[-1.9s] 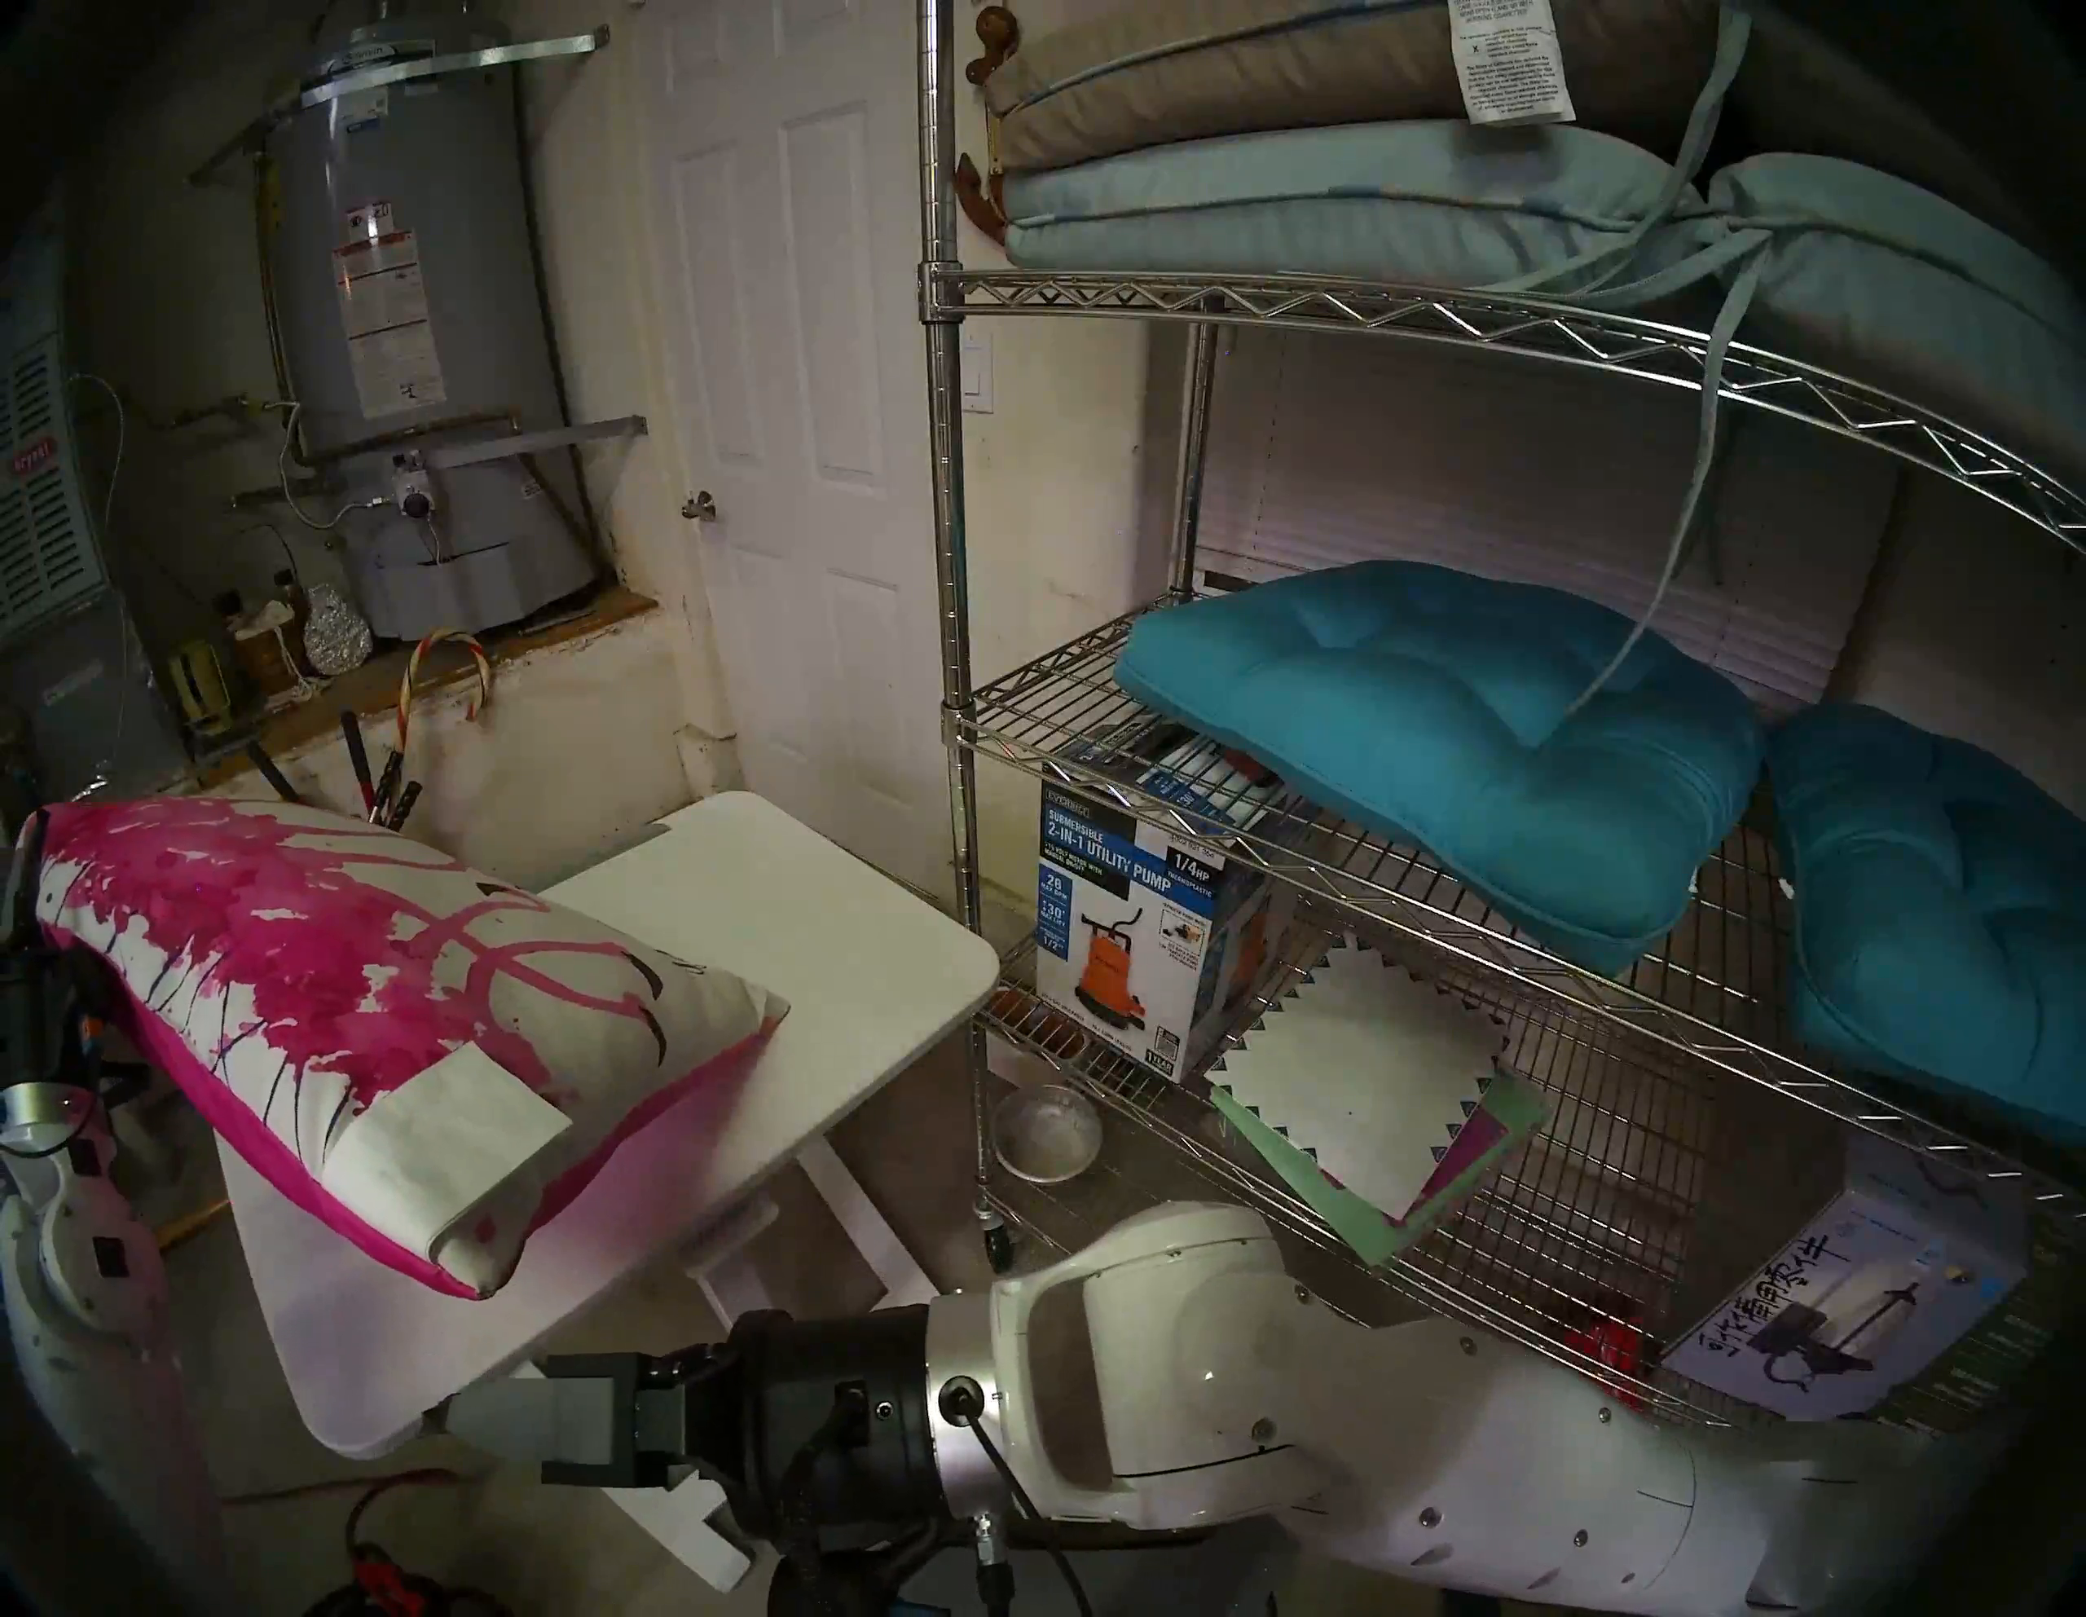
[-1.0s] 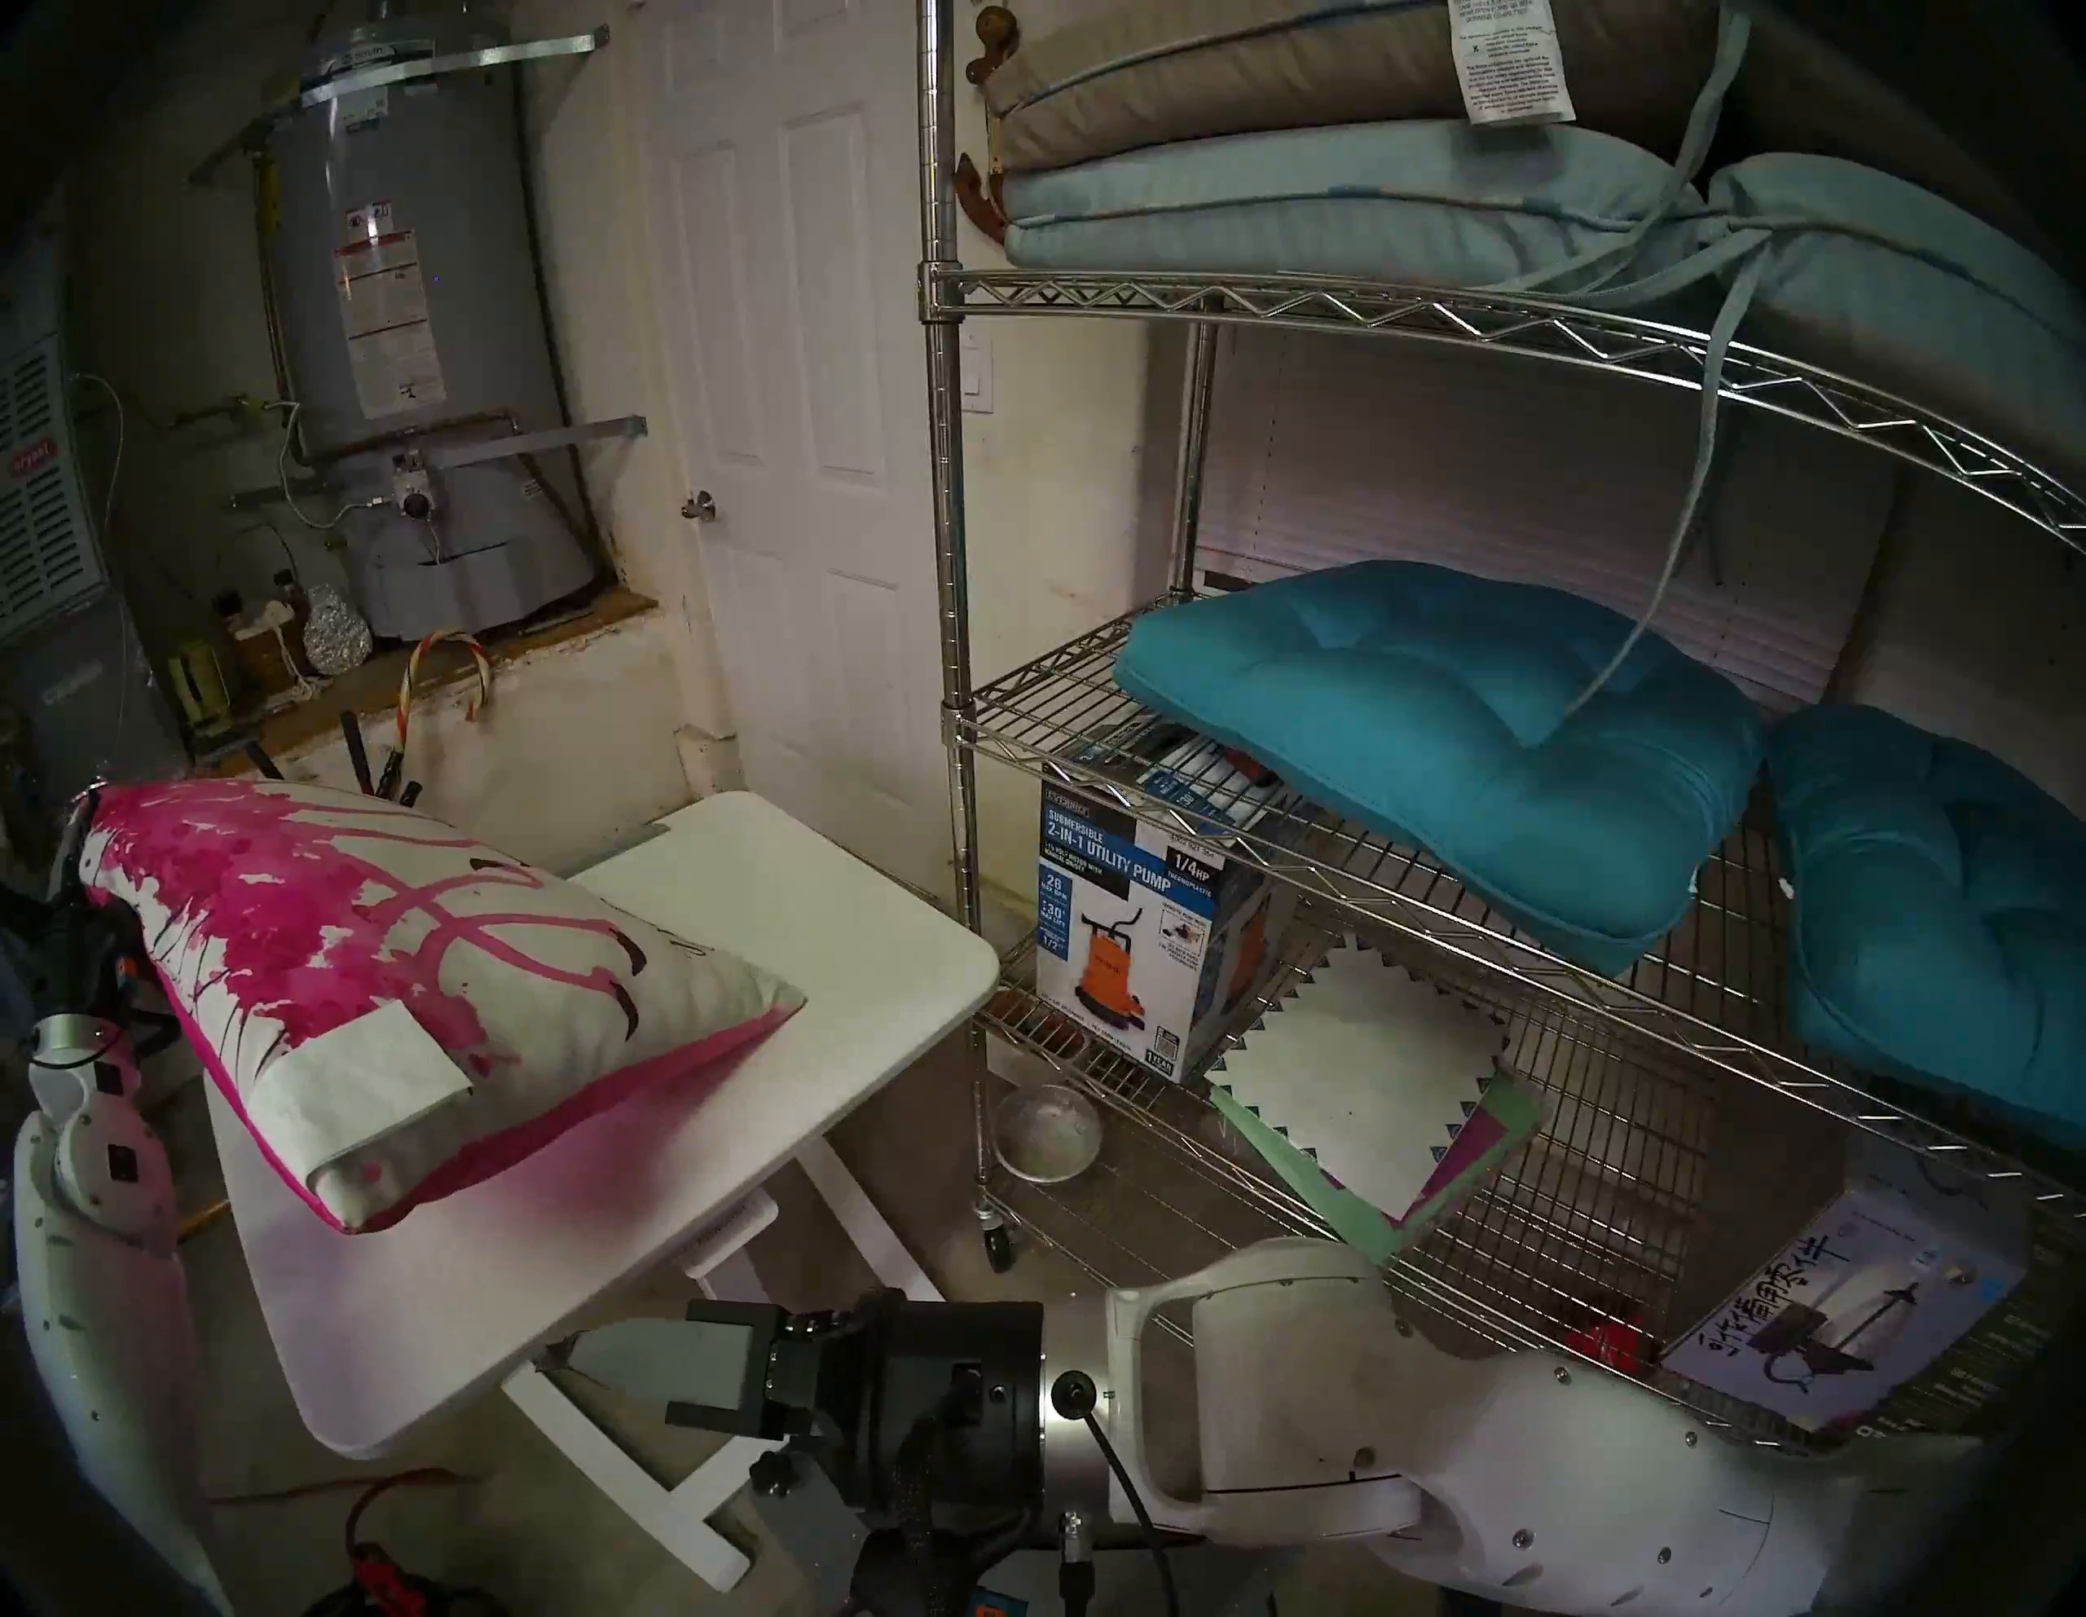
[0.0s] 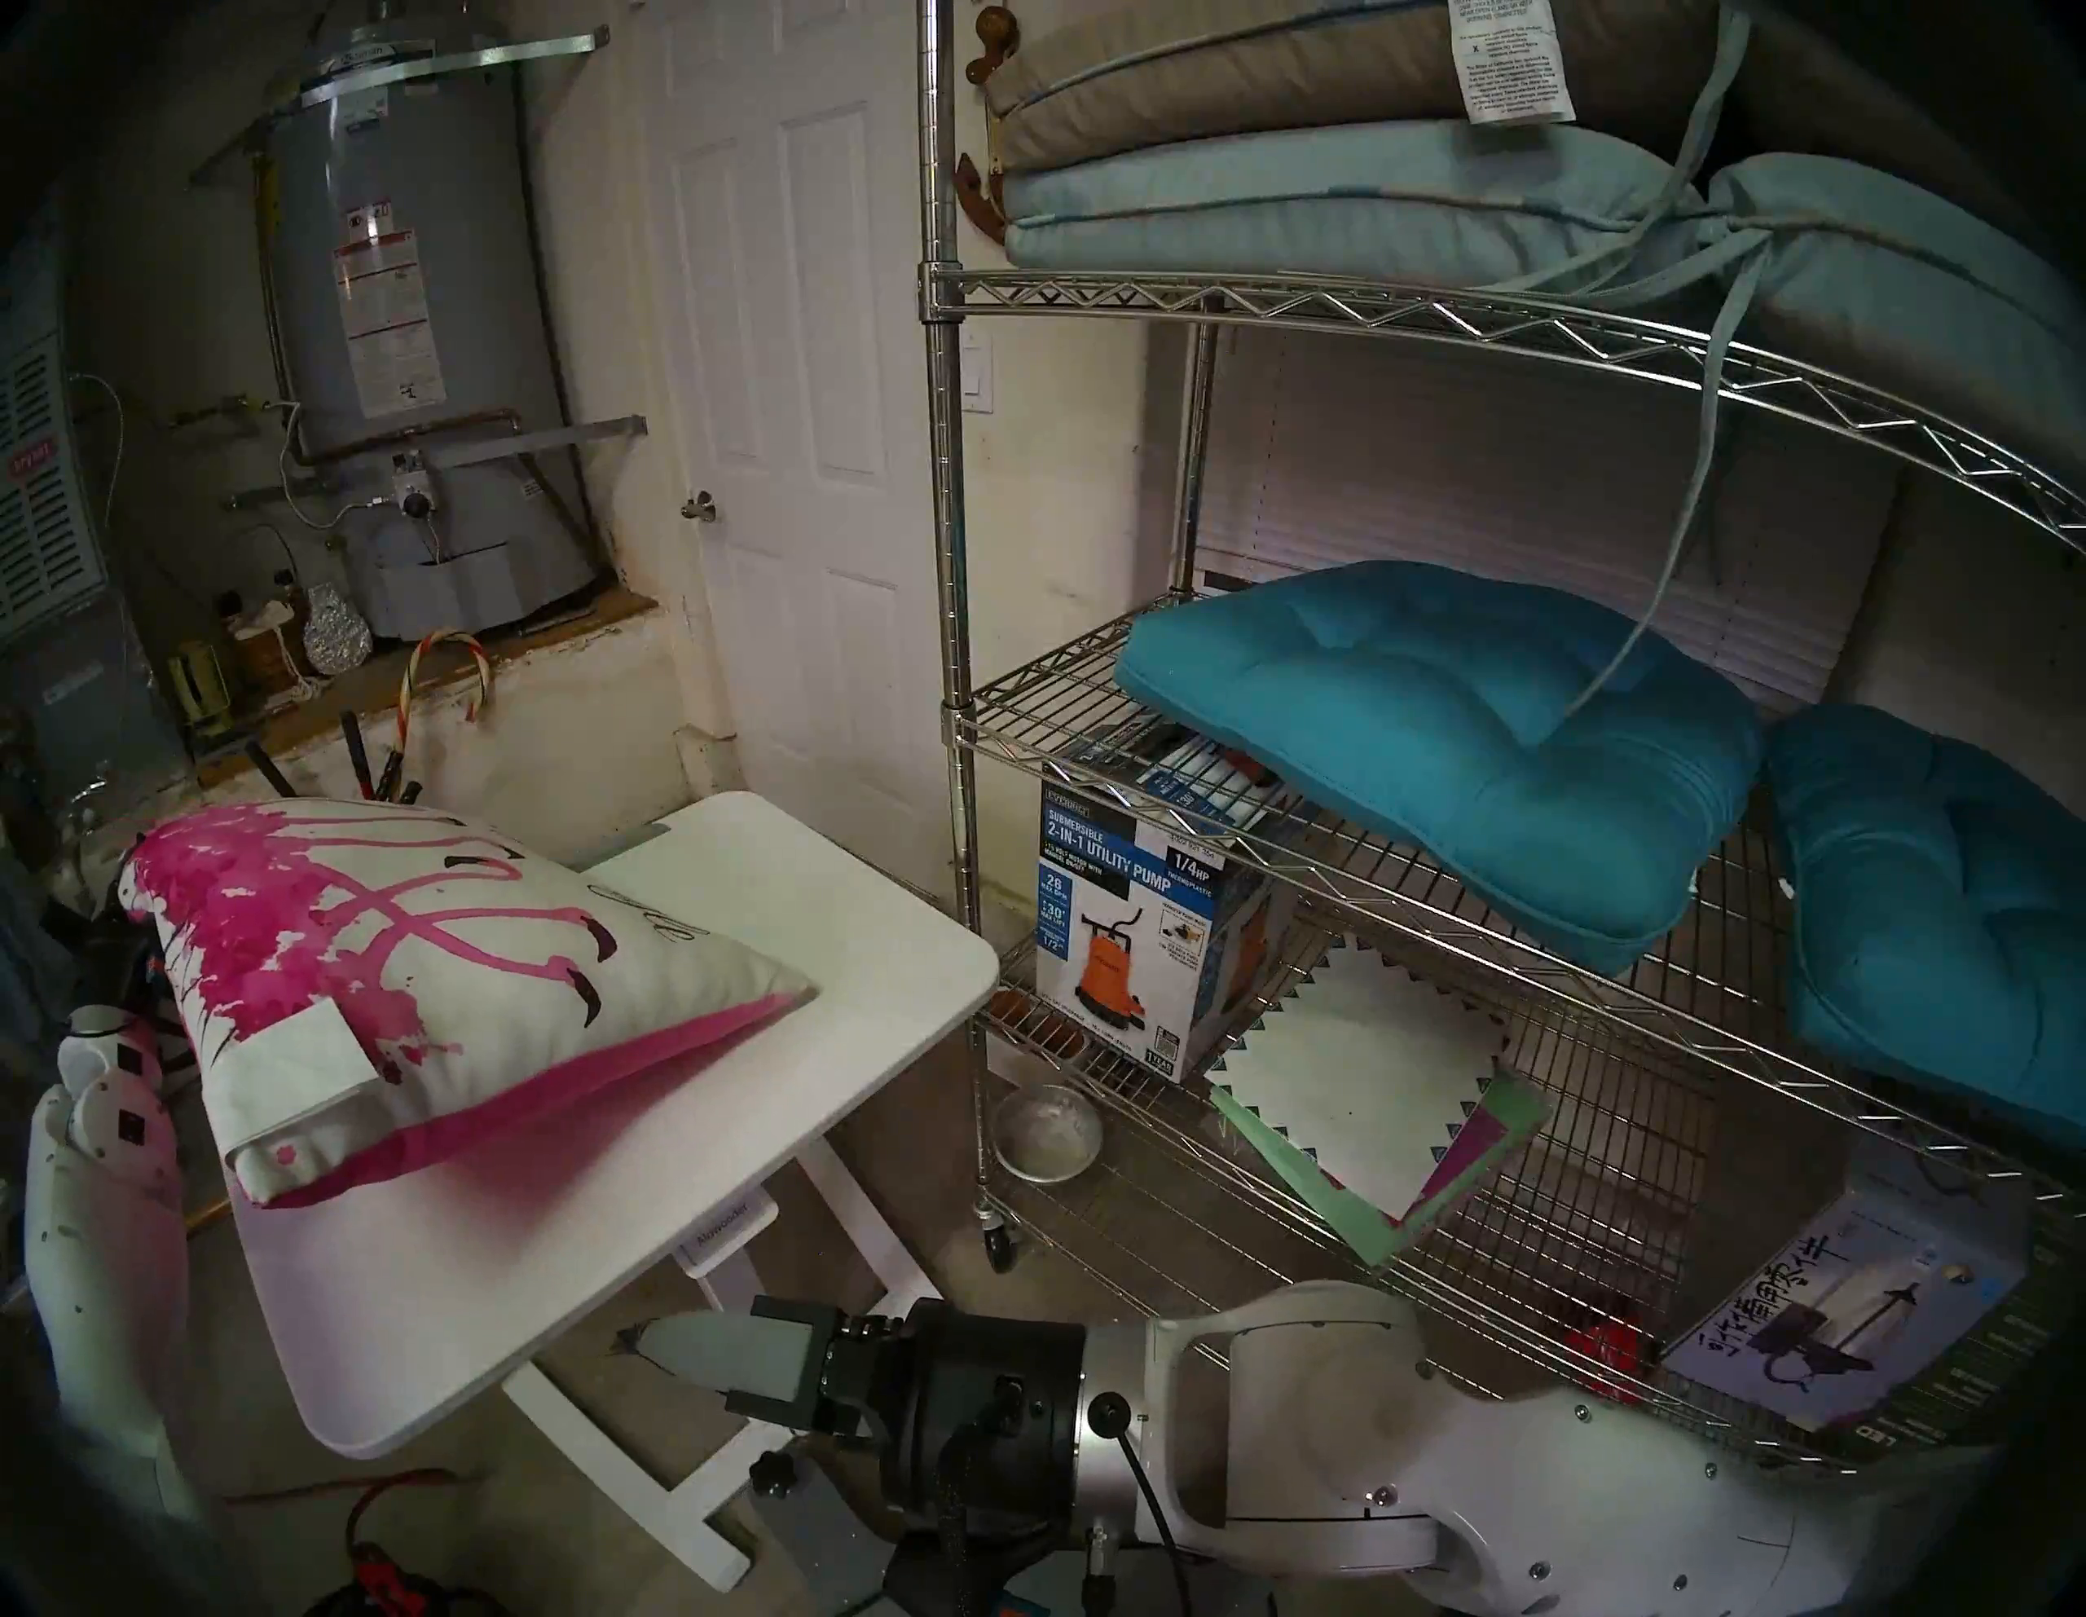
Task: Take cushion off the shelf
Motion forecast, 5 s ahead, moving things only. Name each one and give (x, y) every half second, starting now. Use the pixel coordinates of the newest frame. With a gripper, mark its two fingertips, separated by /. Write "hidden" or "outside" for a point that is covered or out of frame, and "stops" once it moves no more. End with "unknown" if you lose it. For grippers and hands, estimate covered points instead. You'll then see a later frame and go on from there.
pink flamingo cushion: (427, 981) (469, 991) (483, 1001) (474, 1013) (467, 1019) (478, 1016) (499, 1014) (531, 1007) (572, 991) (598, 976) (625, 961)
robot's left gripper: (145, 850)/(151, 855) (146, 834)/(190, 869) (140, 825)/(195, 867) (132, 880)/(178, 912) (134, 932)/(171, 956) (144, 972)/(201, 985) (165, 1020)/(235, 1028) (191, 1053)/(272, 1055) (248, 1063)/(342, 1060) (327, 1088)/(430, 1080) (392, 1117)/(500, 1108)

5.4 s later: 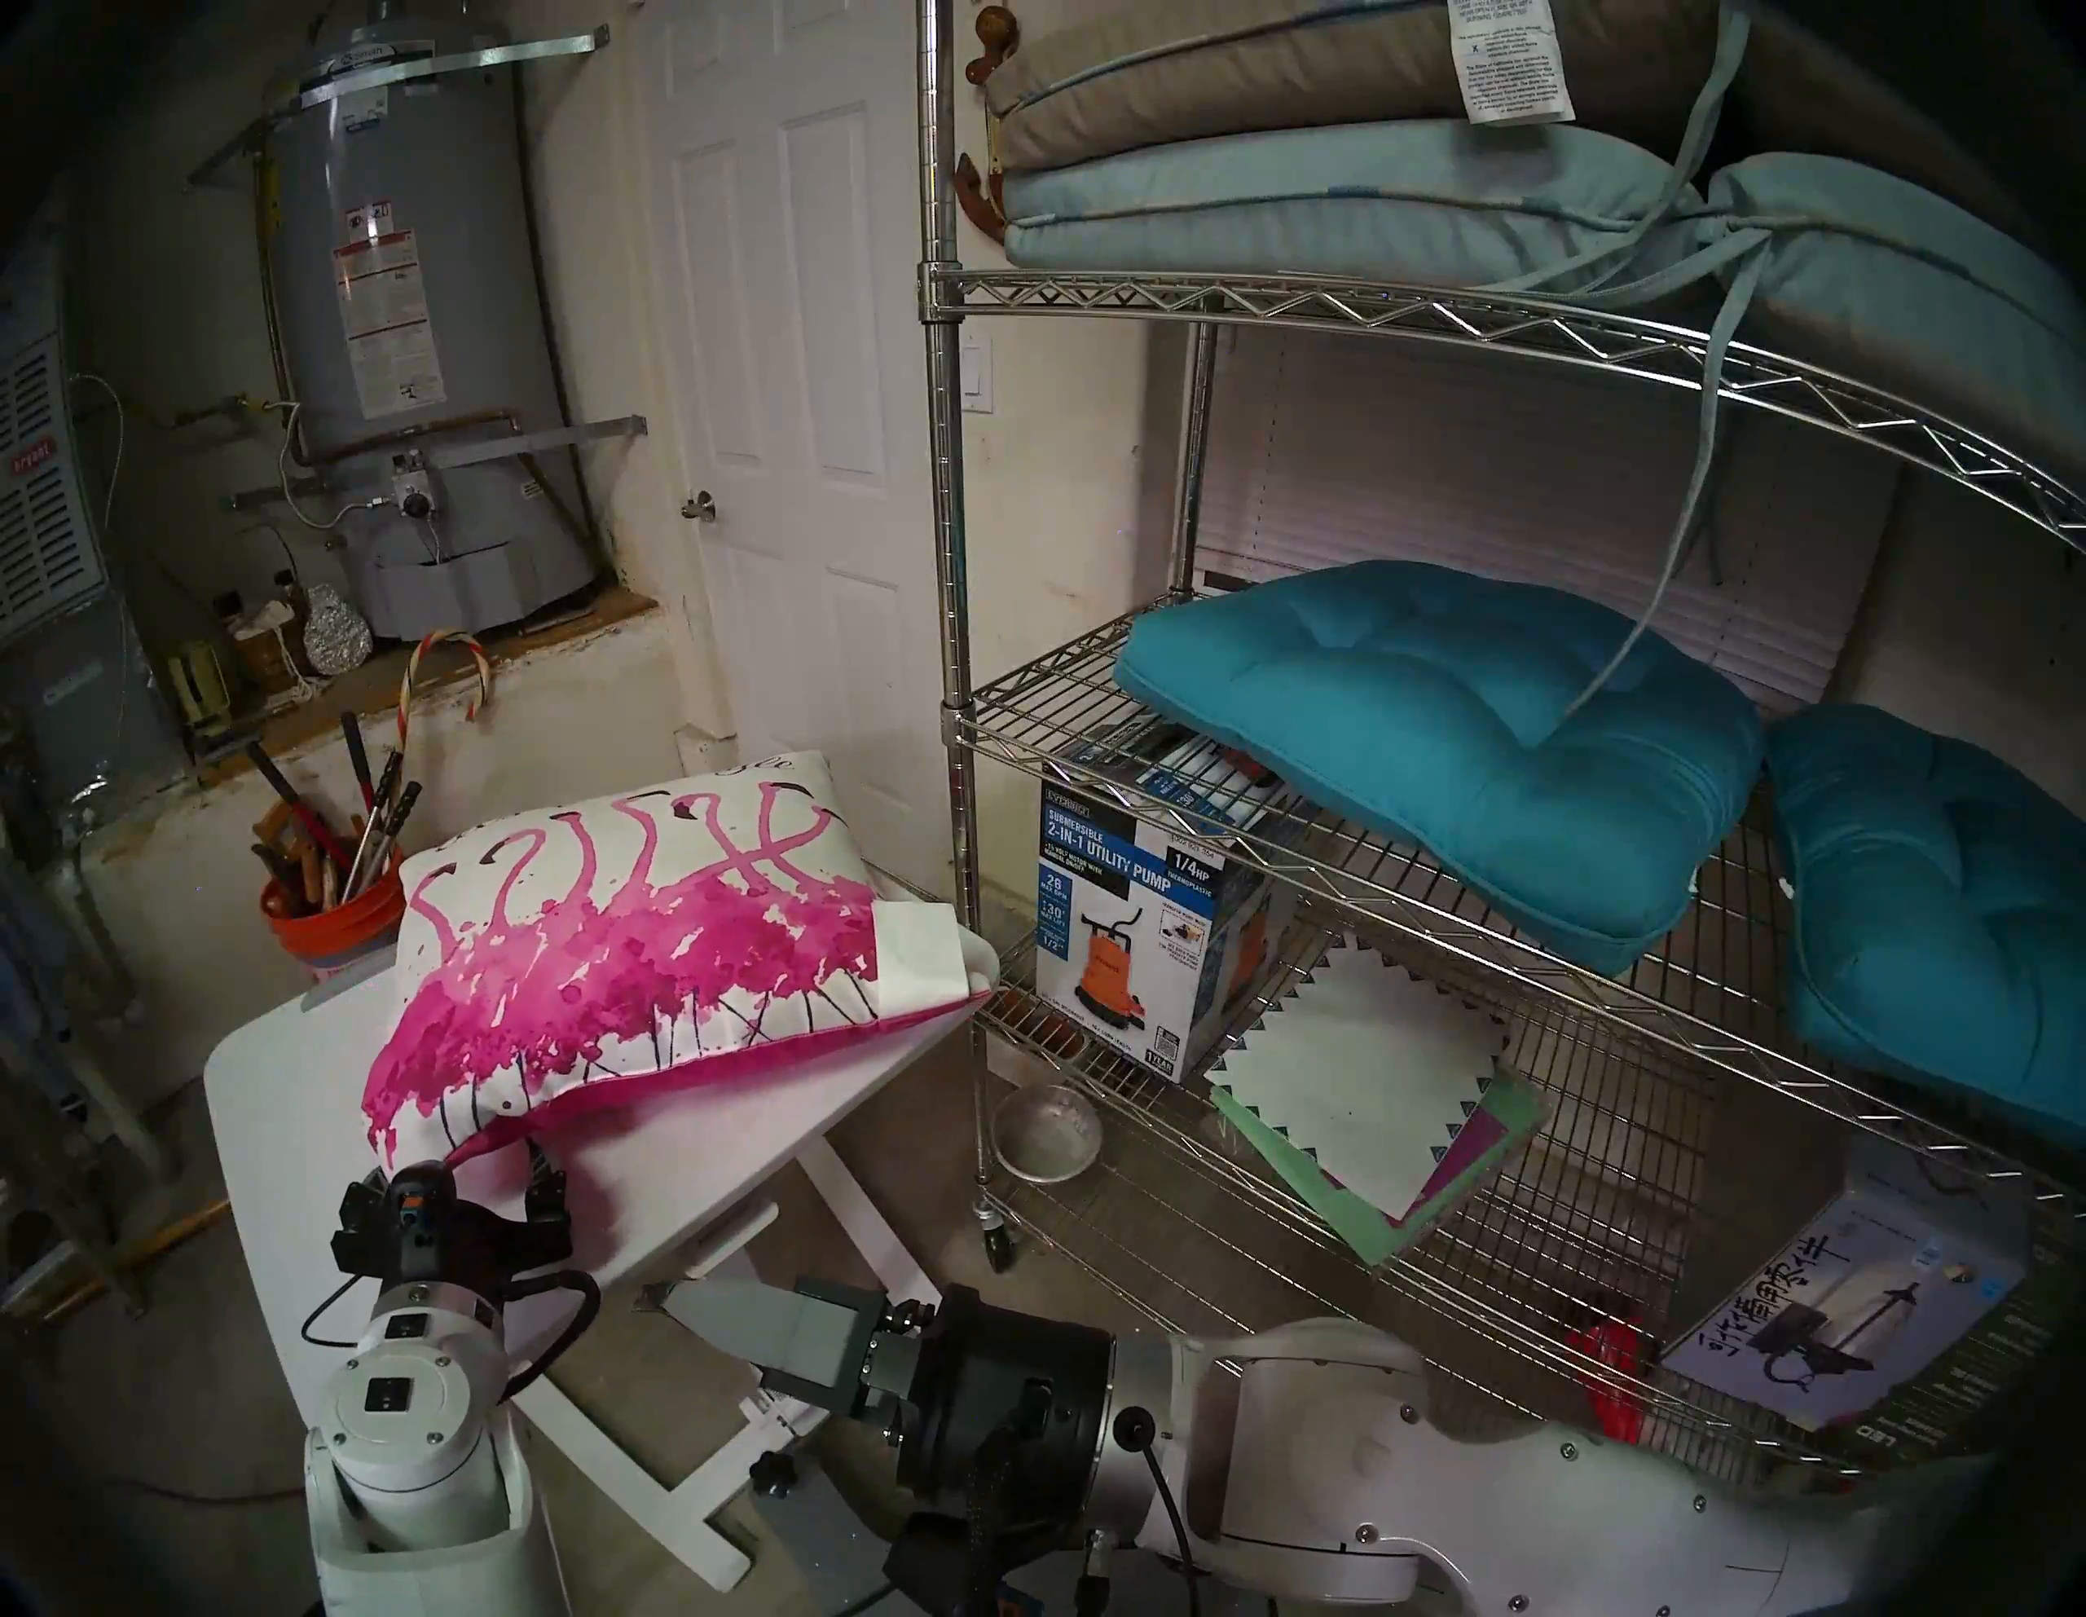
pink flamingo cushion: (645, 949) (664, 951) (673, 949) (677, 946) (691, 943) (711, 941) (723, 950) (704, 942) (682, 942) (656, 958) (629, 994)
robot's left gripper: (412, 1148)/(524, 1138) (470, 1173)/(588, 1164) (551, 1184)/(673, 1182) (572, 1163)/(700, 1167) (696, 1127)/(823, 1137) (810, 1078)/(934, 1103) (870, 1048)/(990, 1080) (807, 1018)/(815, 1019) (666, 1062)/(675, 1062) (522, 1125)/(531, 1125) (414, 1203)/(423, 1203)
robot's right gripper: (674, 1285)/(728, 1319) (710, 1263)/(759, 1297) (791, 1206)/(829, 1244) (957, 1061)/(973, 1110) (1074, 1029)/(1077, 1082) (1158, 1000)/(1149, 1055) (1210, 986)/(1189, 1043) (1242, 985)/(1211, 1045) (1229, 1004)/(1196, 1067) (1220, 1028)/(1190, 1090) (1192, 1070)/(1167, 1128)

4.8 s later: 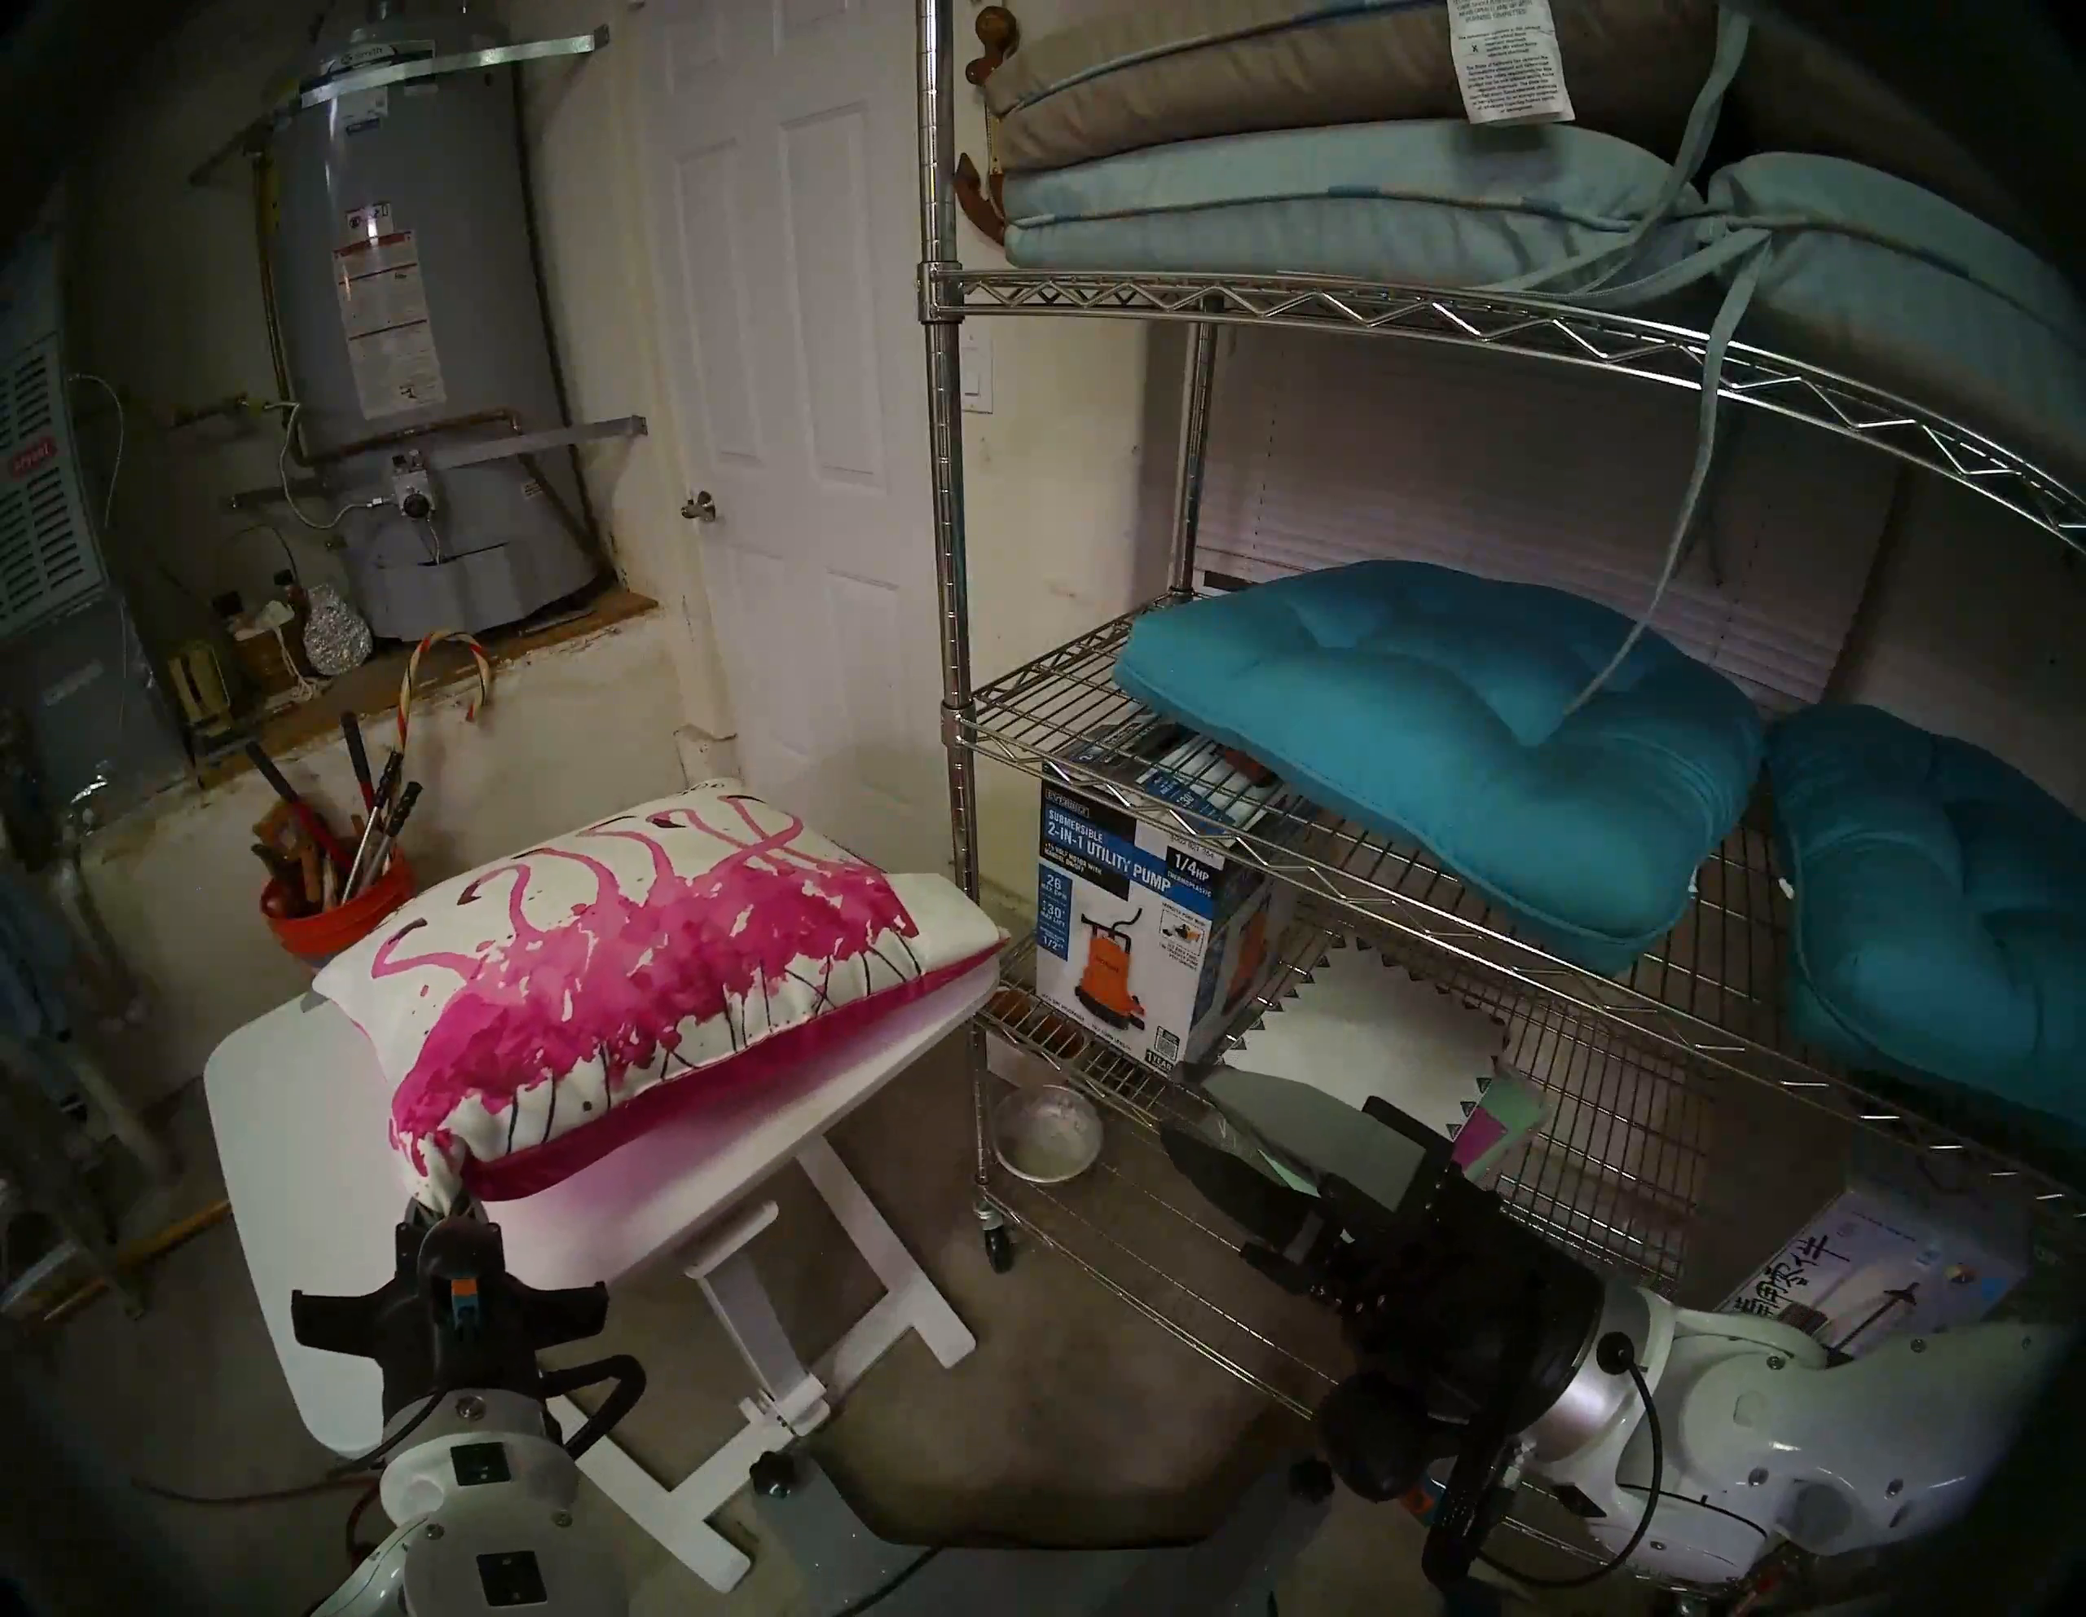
pink flamingo cushion: (639, 981) (613, 1011) (590, 1027) (590, 1027) (590, 1027) (594, 1038) (598, 1049) stops
robot's left gripper: (444, 1173)/(454, 1172) (371, 1231)/(380, 1230) (282, 1232)/(416, 1231) (281, 1233)/(414, 1233) (275, 1234)/(407, 1233) (294, 1277)/(422, 1270) (332, 1315)/(462, 1305) (353, 1334)/(484, 1324) (389, 1351)/(517, 1341) (445, 1385)/(571, 1379) (511, 1357)/(638, 1358)

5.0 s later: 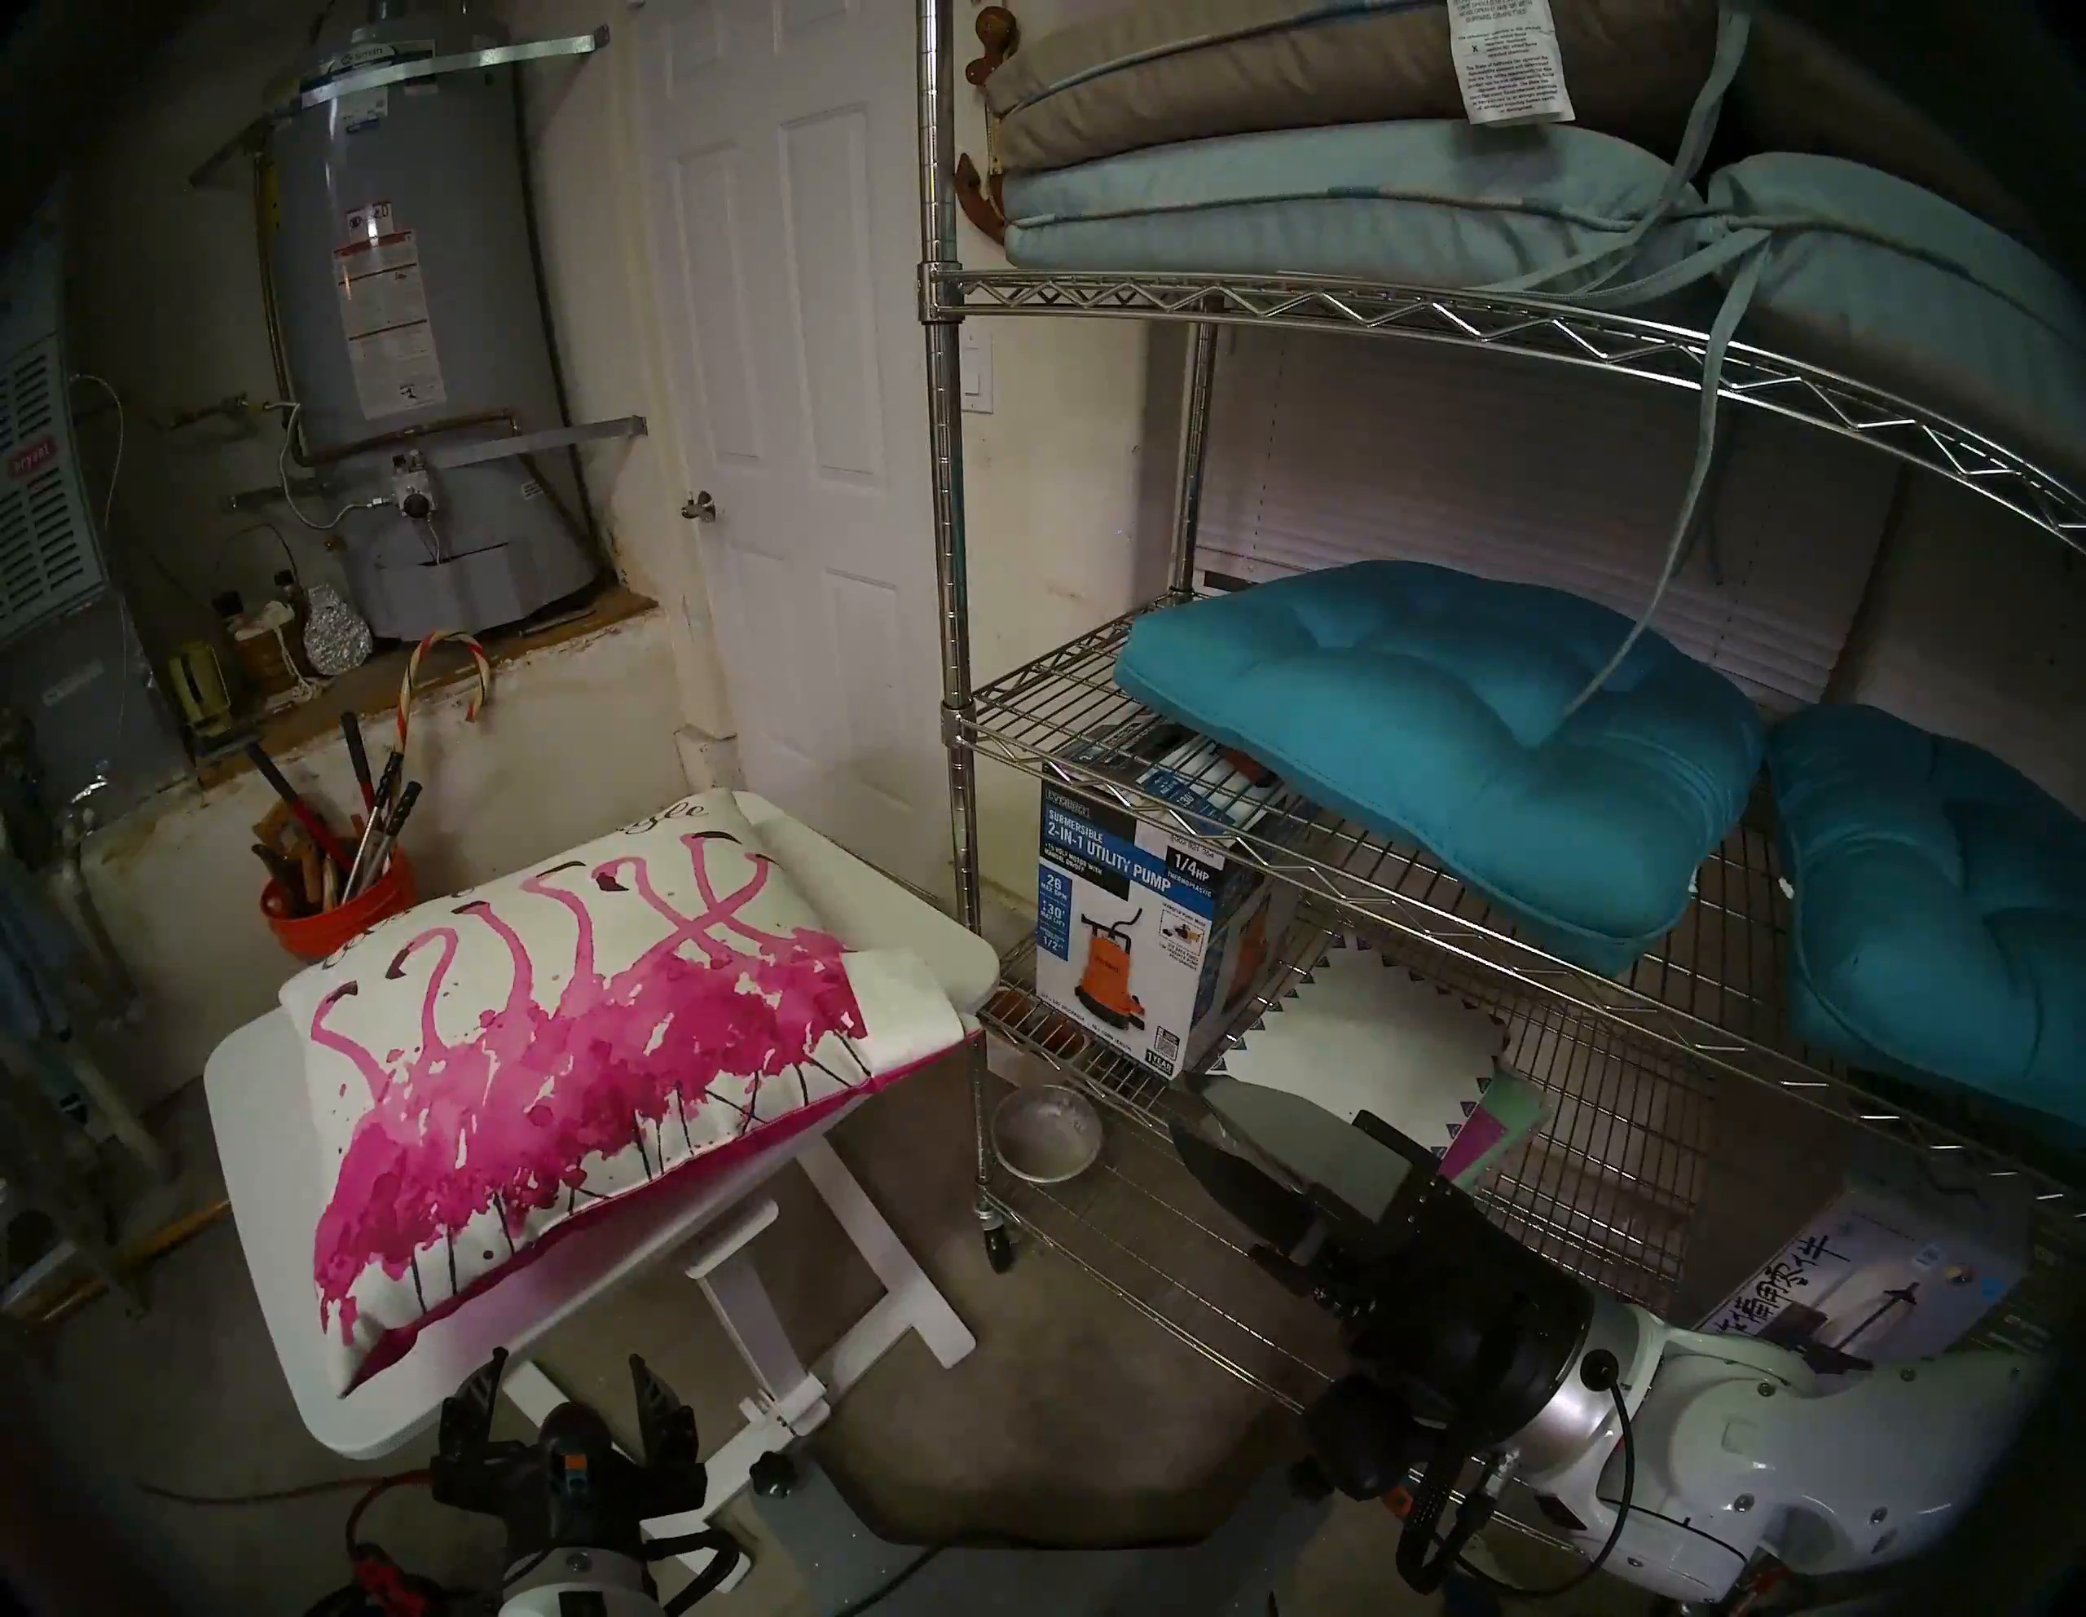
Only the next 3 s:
robot's left gripper: (511, 1357)/(638, 1358) (616, 1222)/(741, 1243) (686, 1115)/(804, 1155) (715, 1055)/(827, 1105) (708, 961)/(814, 1025) (739, 882)/(837, 964) (796, 828)/(887, 921)
robot's right gripper: (1203, 1070)/(1186, 1125) (1227, 1062)/(1205, 1118) (1257, 1048)/(1230, 1106) (1274, 1036)/(1243, 1095) (1296, 1016)/(1260, 1077) (1335, 977)/(1289, 1039) (1386, 937)/(1328, 998)

